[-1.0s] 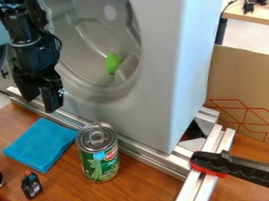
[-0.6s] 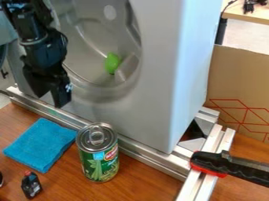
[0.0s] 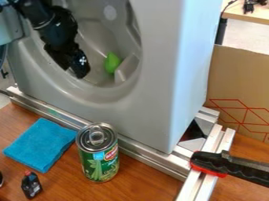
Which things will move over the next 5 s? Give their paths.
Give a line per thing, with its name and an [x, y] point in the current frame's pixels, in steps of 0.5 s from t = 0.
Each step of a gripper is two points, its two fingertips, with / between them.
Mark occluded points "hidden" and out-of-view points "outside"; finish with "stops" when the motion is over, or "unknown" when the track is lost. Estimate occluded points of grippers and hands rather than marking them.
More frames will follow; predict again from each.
green toy pear: [113, 63] [113, 63] [113, 63] [113, 63] [108, 63] [103, 62] [87, 71] [62, 102] [68, 157] [74, 187] [77, 194]
black robot gripper: [66, 69]/[82, 77] [75, 63]/[91, 69] [87, 63]/[101, 69] [98, 63]/[111, 68] [98, 63]/[111, 67] [95, 62]/[107, 66] [80, 71]/[92, 76] [56, 101]/[69, 109] [61, 156]/[73, 164] [67, 188]/[79, 195] [66, 199]/[82, 199]

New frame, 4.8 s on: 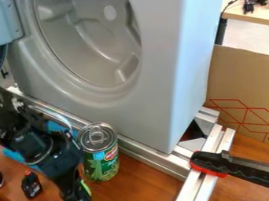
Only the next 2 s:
green toy pear: [79, 193] [75, 196] [68, 198] [63, 199] [60, 199]
black robot gripper: [69, 199]/[83, 199] [62, 199]/[80, 199] [53, 199]/[72, 199] [51, 187]/[68, 192] [50, 179]/[66, 186]

